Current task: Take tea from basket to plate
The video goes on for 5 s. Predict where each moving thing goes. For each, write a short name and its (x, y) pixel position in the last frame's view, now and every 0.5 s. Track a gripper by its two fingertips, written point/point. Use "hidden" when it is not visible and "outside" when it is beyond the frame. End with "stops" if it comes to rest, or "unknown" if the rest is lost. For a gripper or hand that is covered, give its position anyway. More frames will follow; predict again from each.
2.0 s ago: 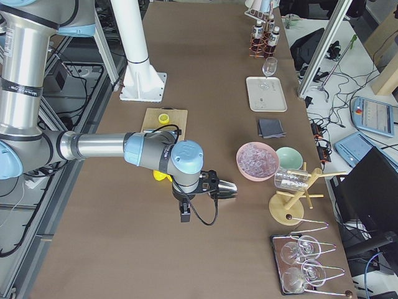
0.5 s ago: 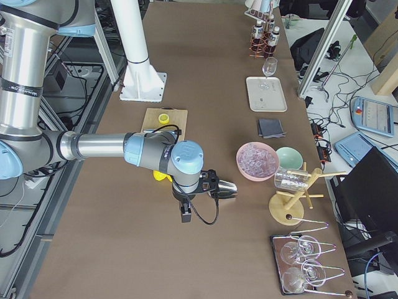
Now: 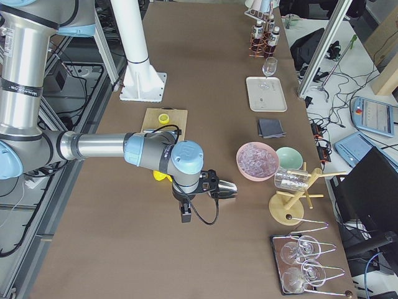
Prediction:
copper wire basket: (263, 41) (263, 41) (263, 41) (263, 41) (263, 41) (263, 41) (263, 41) (264, 39) (265, 35) (261, 28) (253, 29)
tea bottle with white cap: (272, 42) (272, 42) (272, 42) (272, 42) (272, 42) (272, 42) (272, 42) (274, 40) (275, 36) (272, 29) (264, 30)
tea bottle with white cap: (257, 37) (257, 37) (257, 37) (257, 37) (257, 37) (257, 37) (257, 37) (258, 34) (259, 29) (256, 23) (249, 24)
tea bottle with white cap: (268, 31) (268, 31) (268, 31) (268, 31) (268, 31) (268, 31) (268, 31) (269, 29) (269, 25) (267, 19) (260, 20)
robot's left gripper: outside outside outside/(244, 0) outside outside (279, 1)/(266, 6) (277, 4)/(267, 7) (274, 6)/(271, 7) outside outside outside

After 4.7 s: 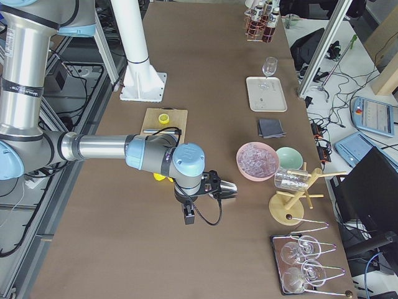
copper wire basket: (259, 26) (249, 32) (239, 38) (228, 48) (217, 62) (211, 68) (206, 72) (203, 76) (203, 78) stops
tea bottle with white cap: (271, 26) (260, 33) (249, 40) (238, 51) (227, 68) (222, 74) (217, 79) (214, 83) stops
tea bottle with white cap: (255, 20) (245, 26) (234, 32) (224, 41) (212, 57) (207, 64) (202, 69) (198, 74) (197, 76) stops
tea bottle with white cap: (266, 17) (256, 22) (247, 27) (237, 36) (228, 52) (222, 58) (216, 63) (211, 66) (211, 68) stops
robot's left gripper: outside outside outside (238, 11)/(235, 11) (228, 26)/(224, 27) (219, 35)/(215, 35) (212, 40)/(208, 40) (210, 43)/(206, 43) stops
robot's right gripper: (184, 196)/(188, 219) (184, 196)/(188, 219) (184, 197)/(188, 220) (184, 196)/(188, 219) (184, 186)/(189, 208) (189, 178)/(196, 198) (216, 152)/(217, 172) (227, 117)/(222, 133) (225, 91)/(217, 103) (221, 73)/(213, 83) (221, 67)/(213, 77)

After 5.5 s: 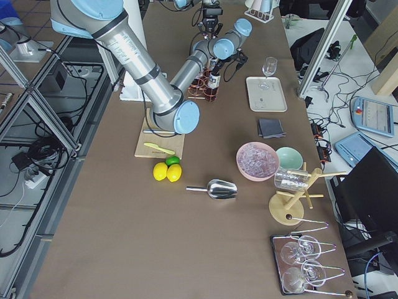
copper wire basket: (203, 80) (203, 80) (204, 80) (206, 80) (211, 78) (216, 76) (220, 66) (224, 52) (228, 38) (234, 32) (240, 30)
tea bottle with white cap: (213, 85) (214, 79) (215, 72) (222, 70) (242, 76) (261, 82) (268, 85) stops
tea bottle with white cap: (197, 78) (198, 78) (198, 77) (200, 76) (204, 73) (209, 70) (214, 61) (219, 47) (225, 33) (230, 28) (236, 26)
tea bottle with white cap: (210, 70) (211, 70) (211, 70) (213, 69) (217, 66) (221, 63) (225, 54) (230, 40) (234, 26) (240, 21) (246, 20)
robot's left gripper: (211, 44)/(207, 44) (211, 44)/(207, 45) (211, 44)/(207, 44) (211, 44)/(207, 45) (211, 44)/(207, 44) (214, 39)/(210, 39) (222, 27)/(218, 28) (230, 8)/(226, 9) outside outside outside
robot's right gripper: (221, 66)/(213, 75) (216, 69)/(212, 73) (216, 64)/(213, 67) (222, 46)/(218, 49) (245, 41)/(241, 44) (266, 63)/(263, 67) (274, 75)/(271, 79) (269, 75)/(267, 80) (268, 75)/(267, 80) (271, 64)/(269, 76) (257, 63)/(256, 75)

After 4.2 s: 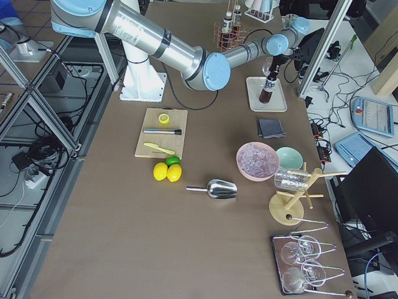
copper wire basket: (229, 33) (236, 31) (242, 29) (249, 29) (257, 33) (259, 35) (261, 36) (262, 37) stops
tea bottle with white cap: (226, 29) (232, 27) (238, 25) (245, 25) (252, 28) (254, 29) (257, 31) (258, 32) stops
tea bottle with white cap: (236, 22) (242, 21) (248, 20) (255, 20) (262, 23) (264, 25) (267, 26) stops
robot's left gripper: outside outside outside outside outside outside outside outside/(269, 0) (271, 0)/(268, 2) (272, 1)/(269, 2) outside/(268, 2)
robot's right gripper: (269, 72)/(268, 79) (269, 61)/(267, 73) (253, 71)/(253, 84) (239, 106)/(239, 121) (221, 154)/(221, 173) (210, 176)/(210, 197) (207, 186)/(207, 208) (209, 191)/(211, 213) (206, 192)/(208, 213) stops

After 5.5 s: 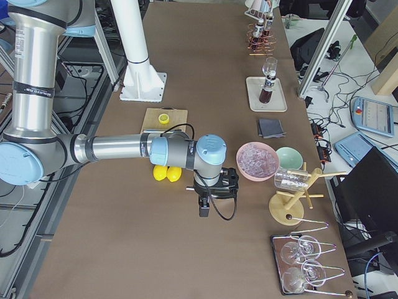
robot's left gripper: outside/(266, 2) outside/(264, 1) outside outside outside outside outside outside stops

